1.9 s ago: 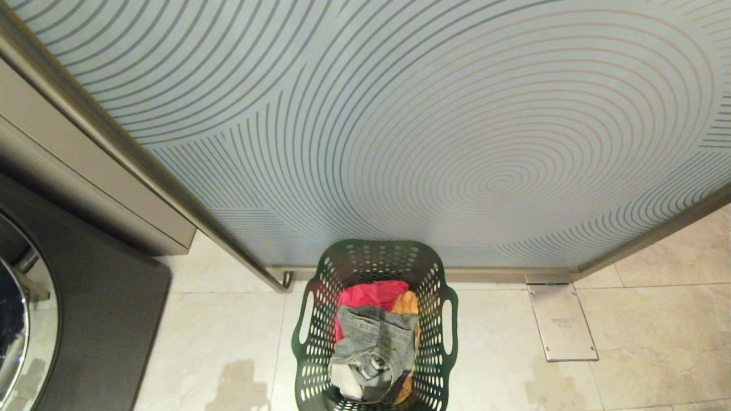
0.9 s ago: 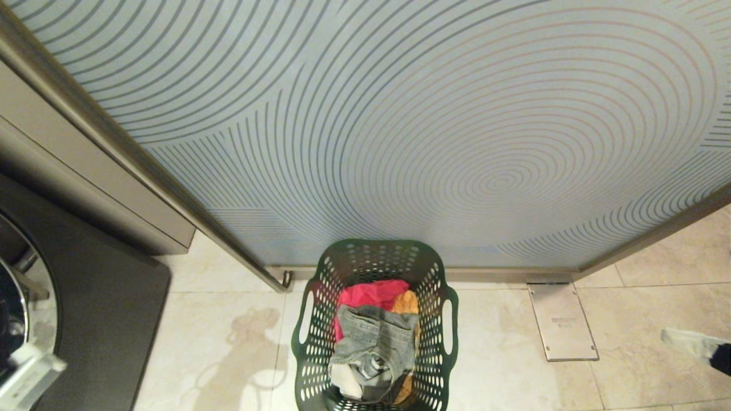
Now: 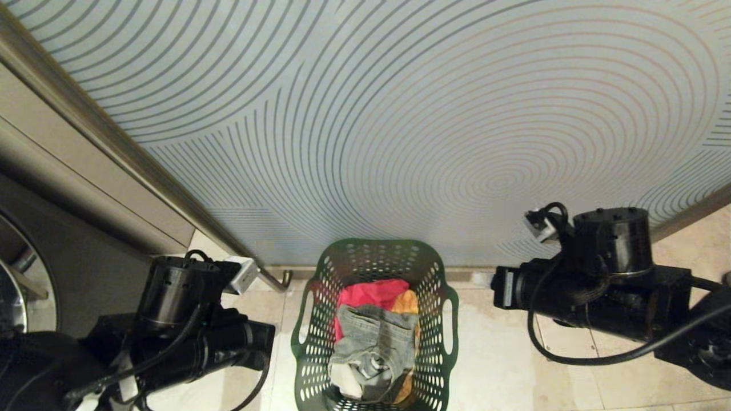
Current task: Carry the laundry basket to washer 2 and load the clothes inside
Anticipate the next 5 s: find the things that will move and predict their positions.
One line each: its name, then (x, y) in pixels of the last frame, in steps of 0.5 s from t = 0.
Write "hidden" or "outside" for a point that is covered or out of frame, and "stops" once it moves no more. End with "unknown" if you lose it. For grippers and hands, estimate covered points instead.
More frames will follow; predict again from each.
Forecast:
robot's left gripper: (267, 331) (259, 324) (274, 322) (286, 323) (290, 325) (297, 318) (311, 330) (319, 336) (325, 335) (325, 337) (328, 332)
robot's right gripper: (487, 278) (437, 295) (447, 318) (458, 335) (466, 338) (467, 337) (458, 327) (445, 311) (435, 304) (425, 296) (420, 295)

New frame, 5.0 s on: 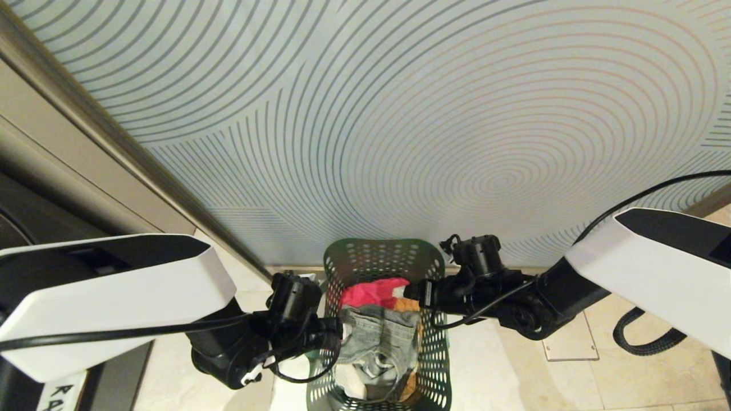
robot's left gripper: (328, 332) (330, 324) (325, 314) (323, 311) (323, 318) (330, 321) stops

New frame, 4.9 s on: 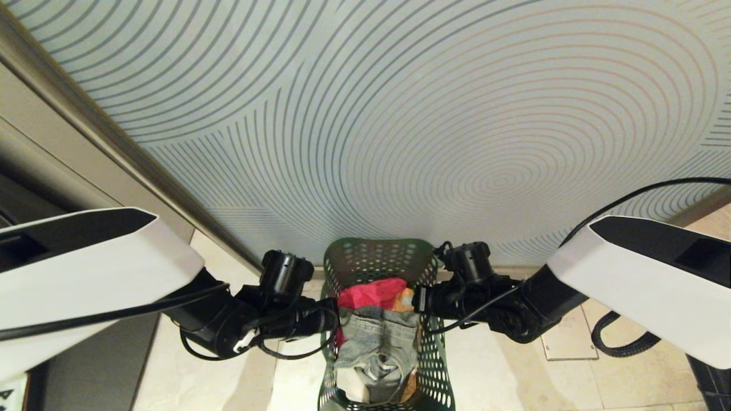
robot's right gripper: (415, 301) (411, 302) (411, 297) (413, 295) (410, 293) (407, 292) (400, 294) stops

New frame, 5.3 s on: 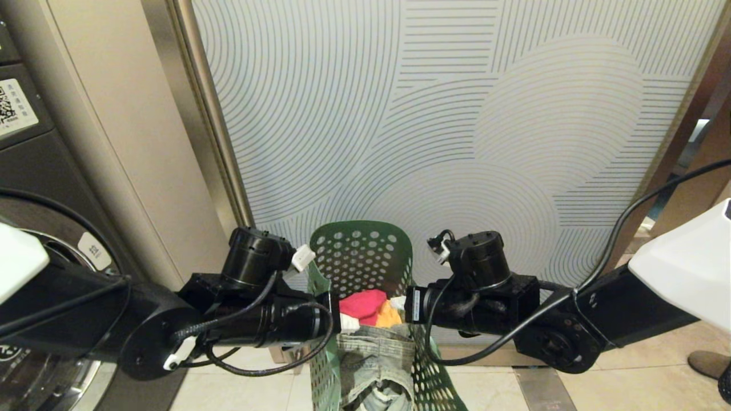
green laundry basket with clothes: (373, 337) (378, 337) (378, 339) (372, 339) (367, 340) (365, 341) (367, 341) (369, 344) (378, 344) (392, 344) (400, 342)
robot's left gripper: (347, 325) (347, 325) (349, 330) (348, 332) (347, 334) (348, 334) (348, 334) (348, 334) (361, 331) (378, 318) (395, 316)
robot's right gripper: (403, 300) (405, 302) (405, 301) (401, 304) (400, 306) (398, 310) (399, 311) (399, 312) (404, 316) (420, 314) (432, 312)

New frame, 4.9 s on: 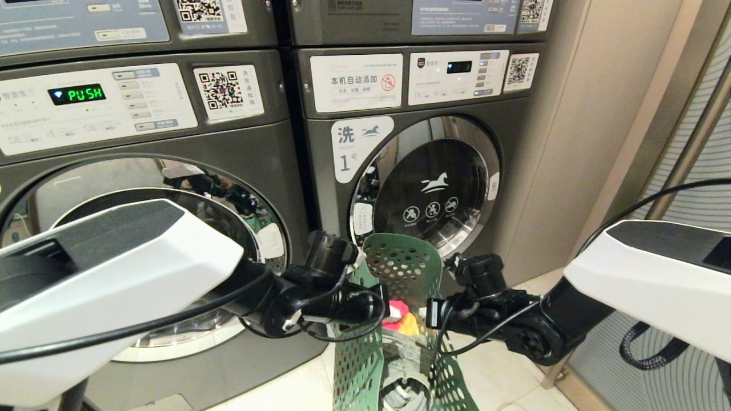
green laundry basket with clothes: (399, 341) (404, 345) (406, 341) (408, 338) (412, 333) stops
robot's left gripper: (392, 314) (400, 320) (401, 322) (403, 323) (404, 324) (407, 324) (394, 324) stops
robot's right gripper: (430, 310) (433, 313) (435, 310) (437, 310) (439, 307) (444, 305) (444, 303) (447, 307) (448, 309) stops

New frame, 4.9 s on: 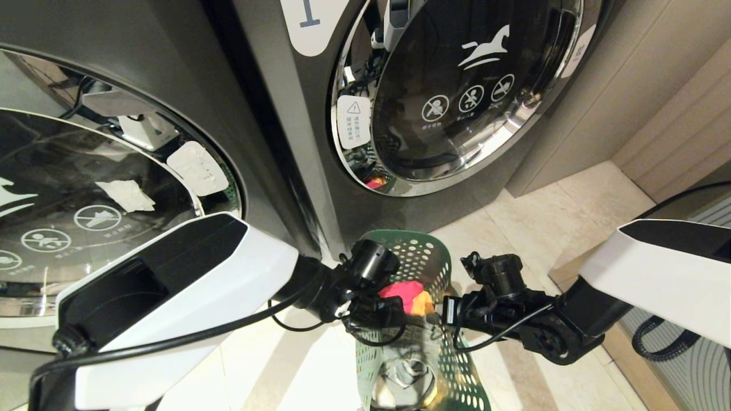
green laundry basket with clothes: (415, 331) (415, 332) (414, 331) (410, 331) (411, 333) (413, 335) (415, 335) (417, 335) (422, 333) (428, 332) (434, 330)
robot's left gripper: (390, 324) (390, 322) (390, 311) (385, 314) (367, 311) (367, 309) (370, 310) (361, 299) (340, 283) (331, 249) (322, 241)
robot's right gripper: (449, 313) (450, 313) (452, 309) (454, 319) (455, 323) (455, 324) (474, 330) (480, 343) (479, 346) (482, 349) (500, 330)

